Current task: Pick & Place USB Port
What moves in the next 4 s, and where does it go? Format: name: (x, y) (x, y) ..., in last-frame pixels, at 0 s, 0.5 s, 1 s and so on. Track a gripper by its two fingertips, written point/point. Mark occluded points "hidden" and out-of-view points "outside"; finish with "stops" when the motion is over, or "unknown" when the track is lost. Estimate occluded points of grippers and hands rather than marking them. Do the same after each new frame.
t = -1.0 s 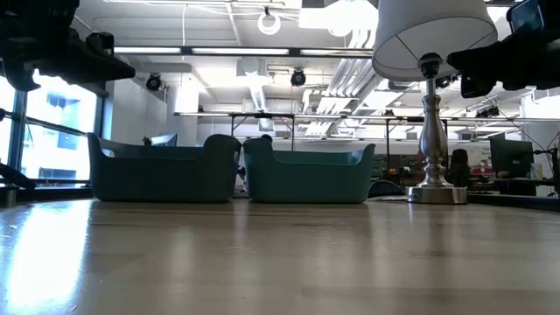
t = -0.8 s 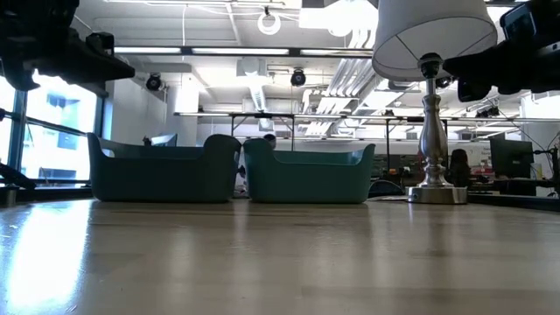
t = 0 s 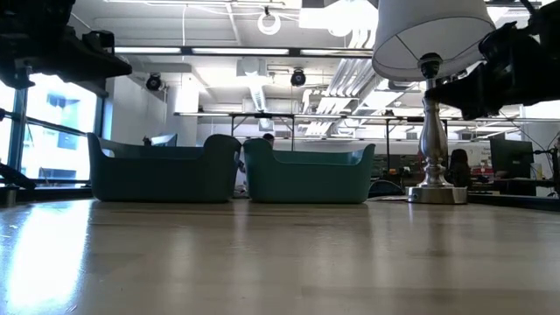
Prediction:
robot's left gripper: (128, 70)/(128, 70) (118, 30)/(118, 30) (117, 29)/(117, 29) (126, 55)/(126, 55) (125, 59)/(125, 59) (125, 65)/(125, 65) stops

